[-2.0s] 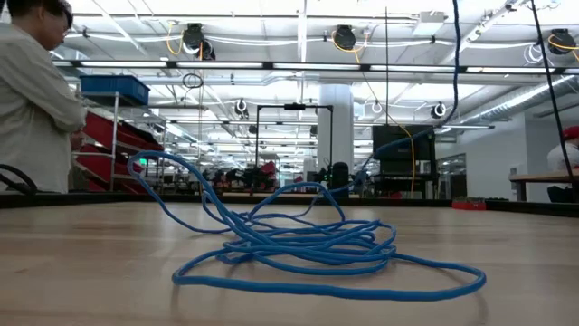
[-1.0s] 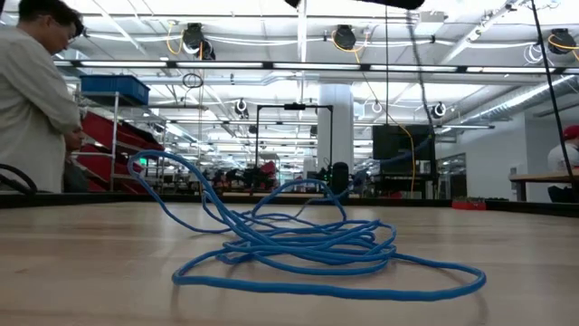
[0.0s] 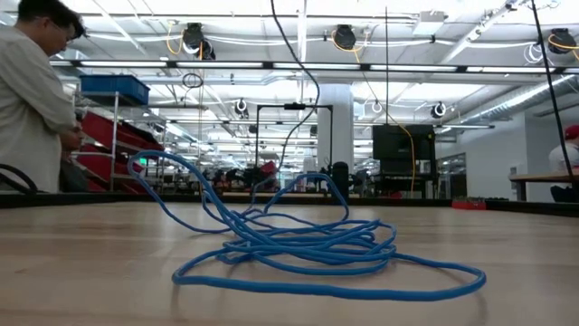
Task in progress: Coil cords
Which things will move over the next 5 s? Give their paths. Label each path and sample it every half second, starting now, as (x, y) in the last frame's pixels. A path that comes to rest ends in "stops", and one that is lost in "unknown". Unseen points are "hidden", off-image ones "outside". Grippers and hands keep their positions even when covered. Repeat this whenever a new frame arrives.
blue cord: (303, 235) (299, 237) (297, 237) (297, 237) (297, 237) (299, 241) (299, 242) (296, 235) (299, 235) (315, 243) (324, 242)

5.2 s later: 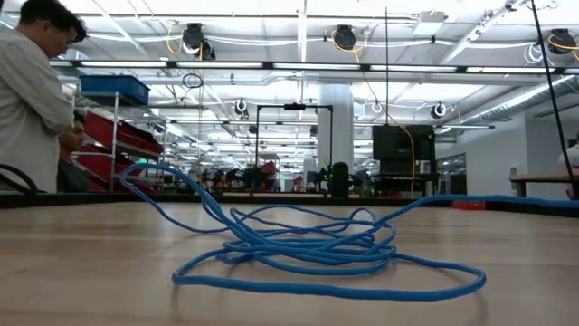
blue cord: (324, 243) (324, 242) (324, 241) (324, 240) (324, 240) (324, 240) (324, 241) (324, 243) (320, 245) (312, 245) (304, 244)

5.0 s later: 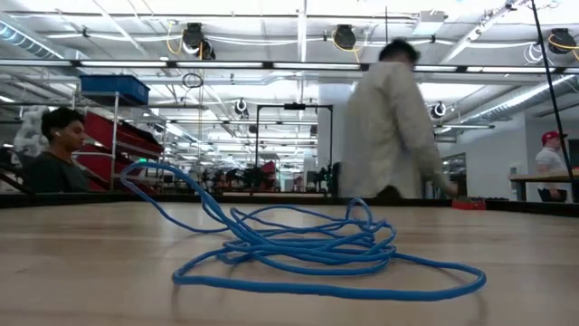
blue cord: (304, 244) (284, 228) (289, 228) (292, 230) (296, 234) (291, 230) (295, 230) (312, 232) (323, 232) stops

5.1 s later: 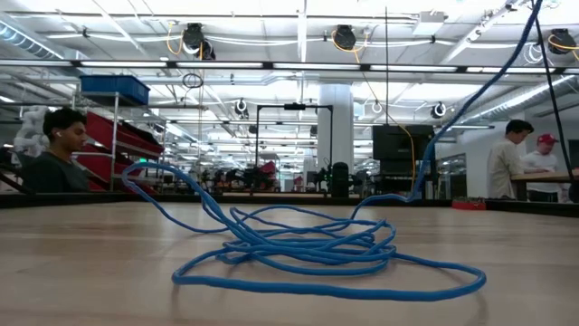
blue cord: (326, 230) (325, 230) (325, 230) (326, 230) (326, 230) (325, 230) (325, 233) (315, 234) (308, 234) stops

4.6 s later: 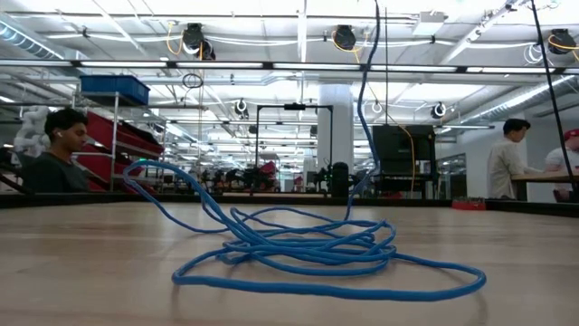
blue cord: (309, 234) (308, 233) (305, 233) (299, 233) (297, 233) (297, 233) (299, 233) (303, 234) stops

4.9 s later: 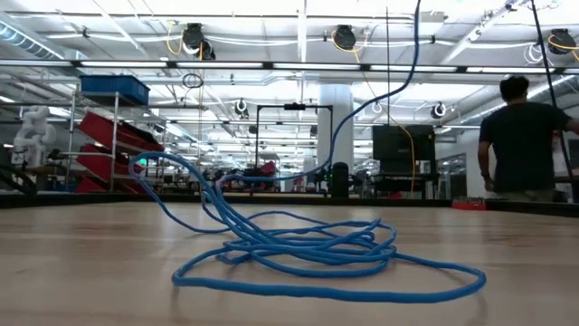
blue cord: (307, 232) (307, 231) (307, 231) (308, 232) (308, 231) (308, 230) (306, 231) (301, 237) stops

